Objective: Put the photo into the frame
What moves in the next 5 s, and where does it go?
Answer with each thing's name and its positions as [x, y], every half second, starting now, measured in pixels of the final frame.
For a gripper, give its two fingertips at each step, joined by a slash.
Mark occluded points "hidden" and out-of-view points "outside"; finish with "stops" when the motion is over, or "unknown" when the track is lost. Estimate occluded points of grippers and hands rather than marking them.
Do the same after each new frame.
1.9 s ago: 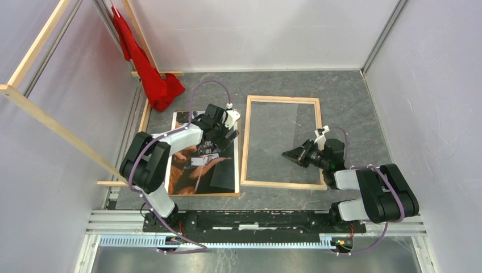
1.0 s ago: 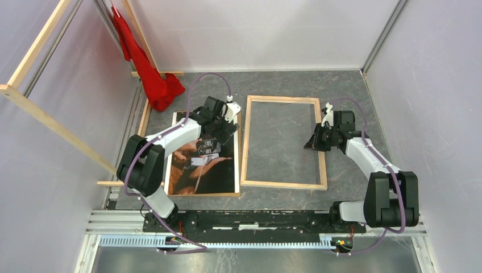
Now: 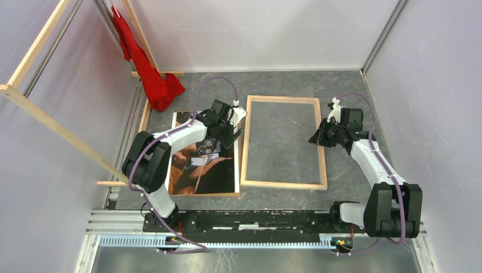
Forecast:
robot's left gripper: [217, 129]/[230, 143] [221, 129]/[234, 143] [225, 132]/[237, 147] [226, 133]/[238, 147] [226, 132]/[238, 147] [226, 132]/[237, 147] [226, 132]/[237, 147] [226, 132]/[237, 147] [227, 133]/[239, 147] [229, 126]/[241, 141] [168, 115]/[186, 124]
robot's right gripper: [310, 140]/[310, 140] [307, 137]/[307, 137] [305, 135]/[305, 135] [303, 137]/[307, 138] [304, 138]/[314, 140] [306, 140]/[318, 142] [304, 141]/[318, 142] [307, 141]/[322, 142] [316, 136]/[331, 139] [303, 137]/[317, 139] [233, 127]/[247, 124]

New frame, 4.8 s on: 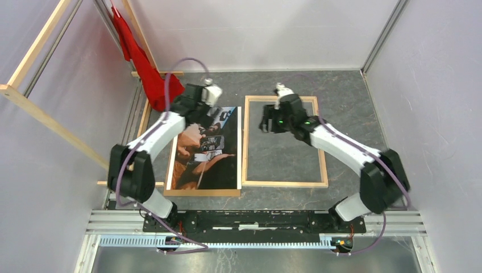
photo print with white back: [206, 148] [206, 148] [206, 148] [206, 148] [206, 148] [206, 148] [205, 148] [212, 139] [264, 108] [326, 102] [327, 143]
robot's left gripper: [193, 110]/[210, 122] [156, 133]/[174, 142] [158, 137]/[176, 147] [160, 137]/[177, 146] [161, 137]/[178, 146] [162, 135]/[179, 144] [162, 135]/[179, 144] [162, 136]/[179, 147] [159, 117]/[177, 128] [165, 124]/[182, 135] [167, 127]/[183, 137]
robot's right gripper: [260, 126]/[274, 125] [218, 137]/[231, 134] [225, 138]/[239, 135] [233, 135]/[246, 134] [229, 134]/[241, 135] [229, 136]/[240, 136] [225, 135]/[234, 135] [230, 131]/[230, 131] [282, 95]/[282, 95] [330, 78]/[330, 78] [300, 128]/[300, 128]

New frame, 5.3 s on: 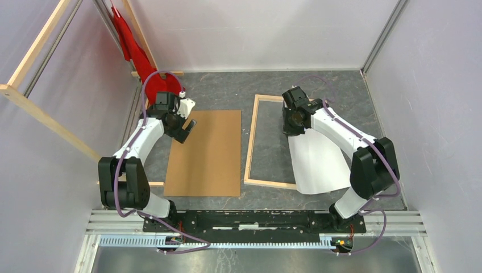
photo print with white back: [316, 149] [306, 147] [298, 144] [295, 142] [295, 142] [293, 142] stops
robot's left gripper: [167, 128]/[184, 138] [167, 128]/[184, 138] [168, 129]/[184, 140] [168, 130]/[184, 141] [168, 131]/[184, 141] [167, 131]/[184, 142] [162, 130]/[179, 140] [140, 134]/[158, 143] [146, 138]/[164, 147] [150, 136]/[168, 145] [154, 136]/[171, 144]
robot's right gripper: [287, 134]/[287, 134] [285, 124]/[285, 124] [276, 121]/[276, 121] [278, 121]/[278, 121] [276, 120]/[278, 120] [264, 117]/[281, 124] [255, 115]/[273, 122] [223, 136]/[242, 138] [227, 144]/[245, 147] [222, 143]/[240, 148] [225, 138]/[238, 145]

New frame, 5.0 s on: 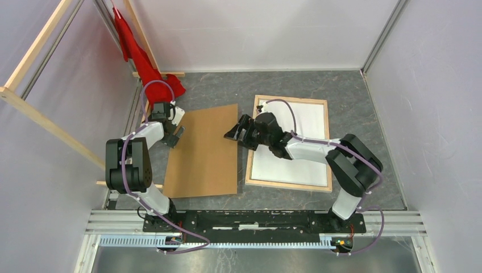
brown backing board: [203, 152] [202, 147] [208, 139] [216, 114] [216, 119] [208, 118] [210, 113] [213, 107] [222, 123] [221, 136] [212, 129]
robot's left gripper: [154, 136]/[171, 144] [158, 134]/[175, 143] [179, 116]/[195, 129] [192, 129]/[199, 153] [193, 133]/[197, 154] [195, 134]/[196, 137] [195, 129]/[195, 129] [193, 114]/[193, 114] [196, 137]/[196, 137] [195, 140]/[195, 140] [192, 123]/[193, 134]
robot's right gripper: [224, 136]/[237, 143] [213, 139]/[220, 144] [225, 135]/[225, 135] [239, 105]/[239, 105] [237, 115]/[237, 115] [231, 114]/[231, 114] [230, 114]/[238, 122] [256, 122]/[266, 104] [255, 134]/[258, 114] [242, 146]/[241, 127] [233, 130]/[233, 130]

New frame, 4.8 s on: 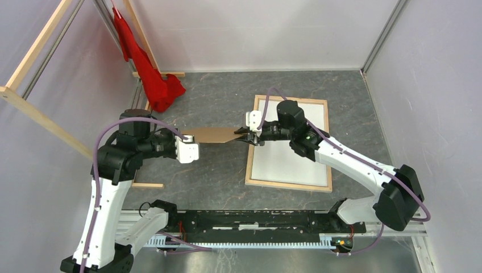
brown backing board: [214, 135] [208, 116] [222, 118] [233, 126] [237, 135] [238, 139] [237, 137] [236, 133] [239, 126] [270, 135] [286, 134]
robot's left gripper: [193, 138]/[193, 138] [186, 95]/[196, 122] [165, 69]/[187, 93] [153, 70]/[177, 88] [160, 77]/[182, 95] [165, 78]/[185, 97] [168, 83]/[188, 102] [172, 95]/[190, 113] [175, 114]/[192, 131] [181, 124]/[196, 142] [204, 130]/[215, 146]
robot's right gripper: [235, 137]/[235, 133] [232, 122]/[232, 122] [251, 104]/[251, 104] [267, 116]/[267, 116] [269, 122]/[269, 122] [270, 125]/[270, 125] [269, 123]/[269, 123] [267, 122]/[267, 122] [270, 117]/[270, 117] [293, 123]/[293, 123] [315, 123]/[315, 123]

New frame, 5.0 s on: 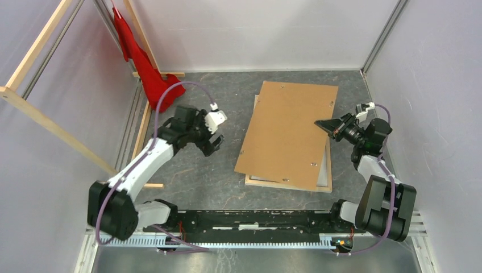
wooden picture frame: [290, 143] [290, 143] [290, 143] [290, 143] [287, 143] [283, 143] [276, 143] [267, 144] [262, 144] stops
photo print with white back: [290, 143] [290, 143] [290, 143] [290, 143] [287, 143] [283, 143] [276, 143] [267, 144] [262, 144] stops
brown backing board: [288, 133] [310, 119] [312, 122] [313, 125] [310, 125] [307, 126] [294, 130] [274, 136] [263, 140] stops
robot's left gripper: [208, 131]/[219, 147] [236, 125]/[248, 136] [247, 129]/[257, 138] [246, 132]/[253, 139] [248, 135]/[255, 141] [249, 135]/[253, 138] [231, 132]/[235, 135] [214, 139]/[218, 141] [208, 135]/[216, 139] [209, 134]/[217, 139] [214, 138]/[221, 143]
robot's right gripper: [316, 122]/[316, 122] [340, 112]/[340, 112] [342, 114]/[342, 114] [341, 118]/[341, 118] [341, 119]/[341, 119] [338, 118]/[338, 118] [317, 120]/[317, 120] [294, 125]/[294, 125] [291, 126]/[291, 126] stops

